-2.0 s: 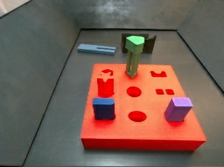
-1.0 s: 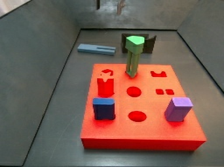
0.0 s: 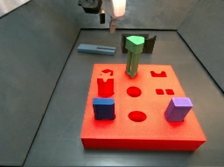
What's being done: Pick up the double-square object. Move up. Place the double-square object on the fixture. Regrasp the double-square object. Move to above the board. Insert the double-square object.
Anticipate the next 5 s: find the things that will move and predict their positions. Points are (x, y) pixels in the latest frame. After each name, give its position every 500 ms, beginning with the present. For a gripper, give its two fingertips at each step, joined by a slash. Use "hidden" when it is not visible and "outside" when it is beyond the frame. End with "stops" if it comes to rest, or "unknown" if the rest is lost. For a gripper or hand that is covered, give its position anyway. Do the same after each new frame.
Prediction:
light blue double-square peg: (97, 49) (97, 49) (97, 49) (97, 49) (97, 49) (96, 49) (96, 48) (95, 47) (94, 43) (93, 33) (93, 19)
gripper: (113, 32)/(104, 25) (111, 42)/(105, 33) (107, 52)/(107, 42) (112, 55)/(115, 44) (110, 57)/(114, 47) (107, 58)/(112, 48) (108, 54)/(111, 49) (107, 53)/(109, 49) (107, 49)/(109, 45) (107, 38)/(108, 34) (106, 22)/(109, 18)

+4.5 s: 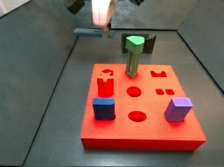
light blue double-square peg: (93, 33) (93, 19) (92, 6) (103, 7) (116, 10) (128, 11) (137, 4) (140, 0) (140, 0) (142, 4) (141, 21)
gripper: (107, 38)/(108, 34) (106, 22)/(109, 18) (106, 7)/(108, 4) (119, 8)/(117, 5) (132, 9)/(126, 7) (144, 9)/(135, 8) (147, 3)/(137, 3) (146, 1)/(135, 3) (146, 2)/(135, 2) (143, 13)/(133, 13) (142, 29)/(133, 29)

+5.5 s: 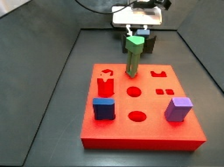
gripper: (142, 42)/(133, 42) (149, 38)/(129, 37) (152, 24)/(131, 24) (158, 11)/(134, 10) outside outside outside outside outside outside (159, 3)/(133, 2)

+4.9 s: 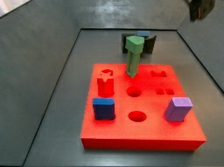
light blue double-square peg: (140, 39) (140, 39) (140, 39) (142, 28) (144, 14) (146, 3) hidden hidden hidden (105, 1) (106, 3)
gripper: outside (156, 19)/(132, 20) (153, 35)/(131, 36) (148, 35)/(138, 35) (151, 17)/(140, 16) outside outside outside outside outside outside

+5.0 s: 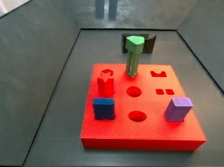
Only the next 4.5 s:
light blue double-square peg: (106, 3) (128, 15) (146, 23) (160, 28) (173, 32) (181, 41) (185, 51) (184, 55) (183, 59) (183, 61)
gripper: outside outside (167, 5)/(141, 1) (183, 15)/(159, 12) (193, 25)/(171, 24) (197, 37)/(175, 37) (199, 47)/(179, 47) (200, 51)/(181, 51) (195, 53)/(176, 53) (189, 61)/(171, 60)

